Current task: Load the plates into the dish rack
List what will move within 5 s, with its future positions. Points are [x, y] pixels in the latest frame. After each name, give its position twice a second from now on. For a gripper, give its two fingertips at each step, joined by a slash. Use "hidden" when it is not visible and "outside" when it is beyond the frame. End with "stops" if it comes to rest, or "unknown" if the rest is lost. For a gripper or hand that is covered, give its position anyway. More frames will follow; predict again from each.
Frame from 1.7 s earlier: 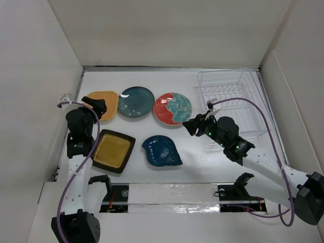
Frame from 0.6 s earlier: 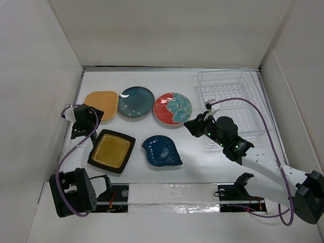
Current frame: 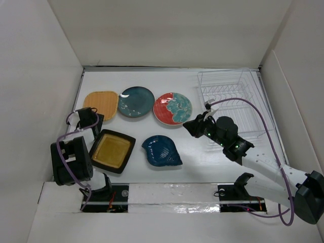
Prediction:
woven bamboo tray: [101, 106] [101, 105] [101, 104] [101, 103] [103, 102] [105, 103] [106, 107] [107, 113] [110, 117] [117, 126] [116, 127]
robot's left gripper: [98, 129]/[101, 118] [97, 123]/[99, 113] [95, 118]/[96, 117] [88, 110]/[88, 108] [87, 104]/[87, 103] [91, 102]/[92, 101] [93, 98]/[94, 96] [97, 99]/[98, 98] [98, 99]/[99, 98] [103, 115]/[103, 114] [97, 130]/[100, 120]
robot's right gripper: [183, 124]/[184, 123] [183, 124]/[184, 123] [183, 124]/[184, 123] [182, 124]/[183, 124] [174, 127]/[183, 122] [146, 109]/[155, 106] [140, 107]/[147, 106] [133, 110]/[140, 108] [126, 116]/[133, 113] [120, 127]/[128, 123] [123, 129]/[130, 126]

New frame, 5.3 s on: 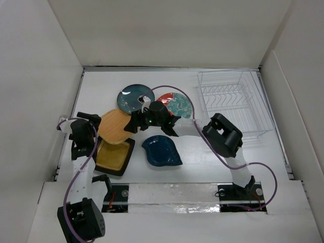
woven bamboo tray: [116, 127] [116, 127] [115, 125] [110, 125] [115, 114] [135, 102] [151, 111] [156, 112] [231, 71] [263, 76] [263, 71]
robot's left gripper: [90, 129]/[96, 115] [101, 136]/[106, 127] [105, 132]/[106, 130] [99, 130]/[100, 128] [92, 113]/[93, 111] [118, 101]/[119, 100] [136, 104]/[137, 105] [139, 103]/[146, 106] [144, 111]/[150, 120] [146, 117]/[153, 127] [146, 118]/[154, 127]
robot's right gripper: [124, 129]/[132, 125] [131, 121]/[139, 117] [132, 120]/[140, 116] [133, 114]/[140, 109] [141, 111]/[142, 110] [155, 106]/[160, 102] [161, 110]/[165, 104] [164, 110]/[164, 110] [235, 77]/[236, 77] [267, 81]/[267, 81] [269, 76]/[269, 76]

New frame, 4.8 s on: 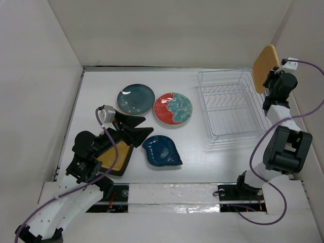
woven bamboo tray: [265, 69] [261, 75] [262, 68] [259, 72] [254, 80] [251, 83] [248, 83] [244, 83] stops
robot's left gripper: [146, 118]/[153, 127] [147, 118]/[155, 127] [147, 118]/[155, 126] [147, 118]/[155, 126] [147, 118]/[155, 126] [147, 117]/[155, 126] [149, 117]/[151, 118] [136, 105]/[137, 105] [118, 112]/[126, 103] [120, 112]/[125, 105] [125, 106]/[126, 105]
robot's right gripper: [271, 73]/[272, 73] [265, 78]/[266, 78] [269, 74]/[269, 74] [261, 78]/[262, 78] [258, 84]/[259, 84] [251, 83]/[259, 85] [250, 80]/[259, 85] [235, 96]/[236, 96] [220, 98]/[227, 100] [219, 99]/[226, 100] [218, 100]/[225, 101]

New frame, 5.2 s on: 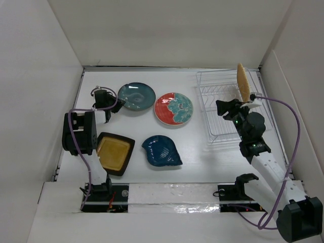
round dark teal plate: [137, 97] [124, 92] [135, 98] [147, 106] [152, 107] [180, 92] [221, 73] [237, 78] [250, 78] [247, 82] [243, 83]
robot's left gripper: [123, 103]/[124, 101] [107, 100]/[108, 99] [116, 99]/[117, 98] [130, 106]/[130, 106] [132, 107]/[134, 106] [139, 109]/[141, 107] [148, 114]/[150, 113] stops
robot's right gripper: [217, 100]/[225, 101] [205, 101]/[207, 101] [170, 97]/[180, 95] [160, 102]/[168, 101] [160, 103]/[160, 103] [191, 85]/[192, 85] [232, 68]/[233, 68] [248, 77]/[249, 77] [263, 77]/[264, 77] [254, 82]/[255, 82] [250, 81]/[251, 81]

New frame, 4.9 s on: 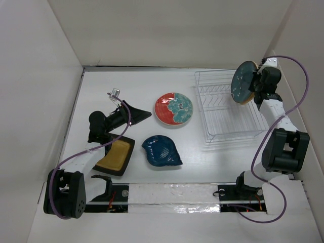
round dark teal plate: [244, 82] [238, 86] [235, 87] [235, 87] [235, 87] [235, 87] [235, 87] [235, 87] hidden hidden [235, 87]
blue leaf-shaped dish: [162, 151] [162, 151] [162, 151] [162, 151] [162, 151] [161, 152] [168, 144] [214, 91] [232, 79] [229, 82] [227, 84]
robot's left gripper: [150, 114]/[151, 113] [150, 115]/[151, 114] [149, 115]/[151, 114] [150, 115]/[150, 115] [150, 113]/[151, 113] [151, 113]/[151, 113] [151, 113]/[151, 113] [154, 120]/[154, 120] stops
robot's right gripper: [252, 81]/[253, 81] [244, 80]/[248, 80] [245, 65]/[256, 67] [204, 93]/[204, 93] [171, 136]/[178, 132] [167, 145]/[170, 143] [171, 141]/[171, 141] [227, 78]/[227, 78] [244, 73]/[244, 73] [241, 70]/[241, 70] [236, 74]/[236, 74]

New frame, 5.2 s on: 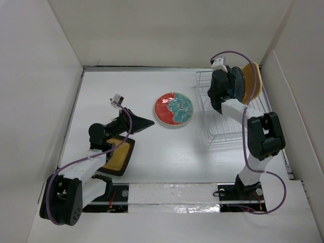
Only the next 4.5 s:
blue leaf-shaped dish: [226, 85] [225, 87] [223, 90] stops
square yellow plate with black rim: [112, 154] [112, 154] [112, 154] [112, 154] [112, 154] [112, 154] [112, 154] [110, 153] [114, 150] [136, 114]
robot's left gripper: [154, 121]/[153, 121] [154, 121]/[153, 121] [153, 120]/[153, 120] [153, 119]/[154, 119] [148, 110]/[151, 109] [134, 89]/[138, 90] [136, 98]/[139, 99] [144, 105]/[147, 107] [143, 107]/[146, 110] [134, 102]/[139, 105]
robot's right gripper: [235, 76]/[235, 76] [232, 79]/[232, 79] [228, 88]/[231, 88] [225, 83]/[236, 84] [197, 93]/[197, 93] [141, 145]/[145, 143] [125, 152]/[131, 154] [122, 150]/[124, 151] [127, 148]/[127, 149] [150, 112]/[151, 112]

